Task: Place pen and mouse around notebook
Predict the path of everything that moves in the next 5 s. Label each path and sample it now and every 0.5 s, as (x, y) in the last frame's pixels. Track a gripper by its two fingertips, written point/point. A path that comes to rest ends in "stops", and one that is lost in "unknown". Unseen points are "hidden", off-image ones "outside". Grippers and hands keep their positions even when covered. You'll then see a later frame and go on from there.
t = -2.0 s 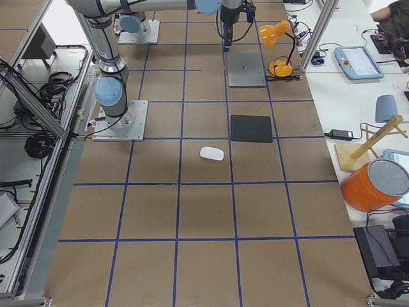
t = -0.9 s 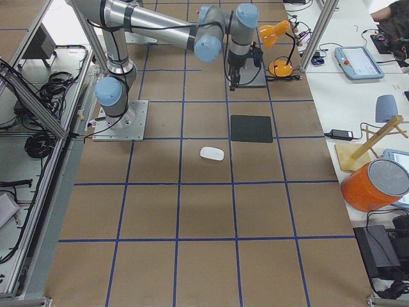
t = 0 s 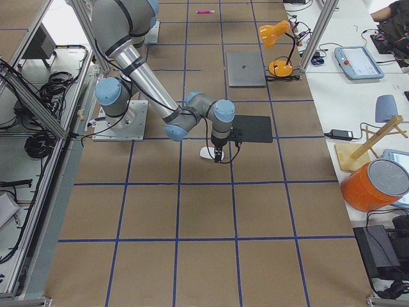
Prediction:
white computer mouse: (212, 153) (212, 153) (212, 153) (225, 140) (239, 124) (245, 122) (249, 125) stops
pink pen: (205, 12) (205, 12) (205, 12) (205, 11) (205, 10) (209, 13) (213, 17) hidden hidden hidden hidden
robot's left gripper: outside outside/(208, 6) (206, 6)/(206, 12) (205, 9)/(206, 13) (205, 9)/(206, 11) (207, 6)/(208, 8) (213, 12)/(215, 13) (213, 31)/(216, 32) (210, 50)/(213, 50) (208, 64)/(211, 64) (205, 68)/(210, 69)
robot's right gripper: (217, 147)/(216, 162) (212, 147)/(211, 162) (212, 150)/(212, 160) (227, 136)/(228, 145) (241, 117)/(242, 126) (247, 119)/(248, 128) (250, 122)/(251, 133) (251, 111)/(253, 124) (240, 78)/(242, 91) (230, 59)/(232, 72) (231, 55)/(232, 68)

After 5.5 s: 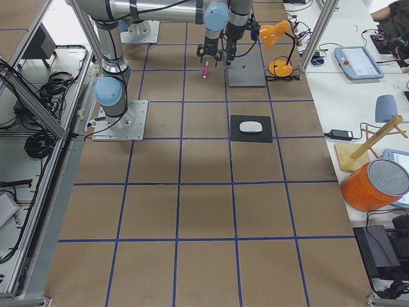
robot's left gripper: (203, 57)/(216, 62) (208, 32)/(215, 40) outside/(213, 7) outside outside outside stops
robot's right gripper: (226, 48)/(225, 60) (218, 33)/(217, 46) (217, 33)/(217, 45) (223, 35)/(224, 48) stops

